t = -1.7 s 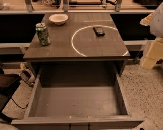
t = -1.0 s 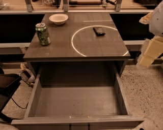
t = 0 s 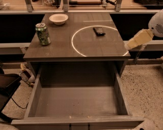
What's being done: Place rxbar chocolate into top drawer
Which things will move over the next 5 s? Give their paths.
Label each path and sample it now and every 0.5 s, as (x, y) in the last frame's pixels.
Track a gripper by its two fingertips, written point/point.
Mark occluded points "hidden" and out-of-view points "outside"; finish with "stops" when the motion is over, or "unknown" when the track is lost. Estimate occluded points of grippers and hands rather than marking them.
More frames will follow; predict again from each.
robot gripper: (126, 47)/(152, 19) (121, 37)/(150, 18) (118, 32)/(148, 17) (118, 29)/(147, 16) (110, 27)/(138, 16) (99, 27)/(125, 18) (94, 30)/(117, 21) (91, 34)/(111, 24) (89, 34)/(109, 25) (89, 34)/(108, 26) (88, 34)/(107, 27)

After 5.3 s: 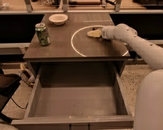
black rxbar chocolate bar: (99, 31) (99, 31) (100, 31) (100, 31) (100, 30) (105, 25) (111, 22) (117, 23) (117, 33) (117, 44) (121, 52)
robot gripper: (88, 34)/(107, 27) (92, 32)/(105, 27) (96, 30)/(102, 28) (96, 30)/(102, 28) (97, 29)/(102, 27) (102, 24)/(107, 22) (108, 21)/(113, 19) (115, 23)/(121, 20) (115, 34)/(122, 30) (115, 46)/(123, 41) (119, 56)/(127, 49)

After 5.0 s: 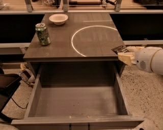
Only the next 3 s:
black rxbar chocolate bar: (121, 52) (118, 57) (111, 71) (101, 82) (91, 88) (88, 88) (87, 89)
robot gripper: (119, 56)/(127, 49) (116, 61)/(124, 54) (108, 75)/(116, 67) (99, 87)/(105, 78) (90, 92)/(94, 84) (86, 92)/(90, 84) (85, 93)/(89, 85)

